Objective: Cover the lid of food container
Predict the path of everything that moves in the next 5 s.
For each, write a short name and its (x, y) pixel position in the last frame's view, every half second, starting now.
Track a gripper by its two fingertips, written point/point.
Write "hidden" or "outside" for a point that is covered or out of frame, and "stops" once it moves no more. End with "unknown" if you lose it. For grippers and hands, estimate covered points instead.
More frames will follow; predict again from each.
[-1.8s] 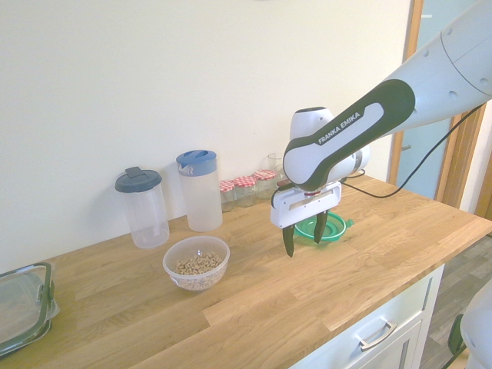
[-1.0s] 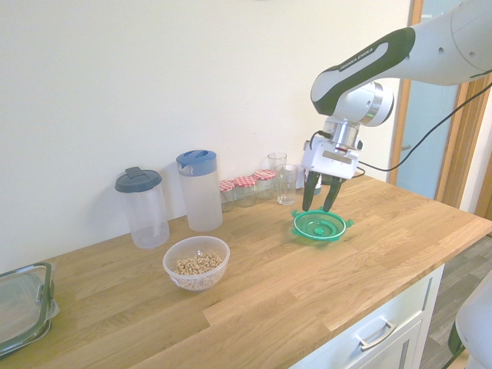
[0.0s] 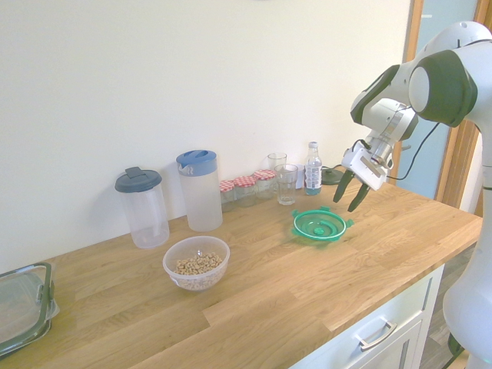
green round container lid: (320, 226) (320, 226) (320, 226) (319, 226) (319, 226) (319, 221) (322, 205) (325, 189) (305, 172) (268, 162) (246, 182)
robot gripper: (335, 202)/(350, 211) (327, 207)/(340, 216) (319, 214)/(332, 223) (322, 218)/(332, 224) (325, 222)/(332, 225) (328, 219)/(333, 220) (331, 201)/(335, 201) (334, 184)/(337, 182) (313, 164)/(316, 161) (272, 150)/(276, 146) (242, 175)/(244, 171)

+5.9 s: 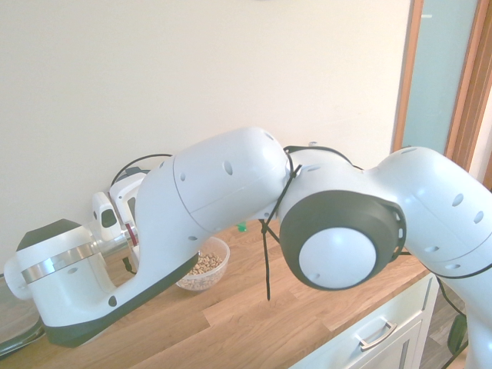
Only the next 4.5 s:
green round container lid: (208, 218) hidden hidden hidden hidden hidden hidden hidden hidden (195, 258)
robot gripper: (190, 219)/(190, 213) (184, 240)/(184, 234) (182, 252)/(182, 245) (181, 261)/(180, 252) (179, 270)/(177, 258) (175, 279)/(171, 252) (174, 284)/(169, 243) (197, 259)/(199, 222) (219, 235)/(229, 201) (238, 216)/(253, 184)

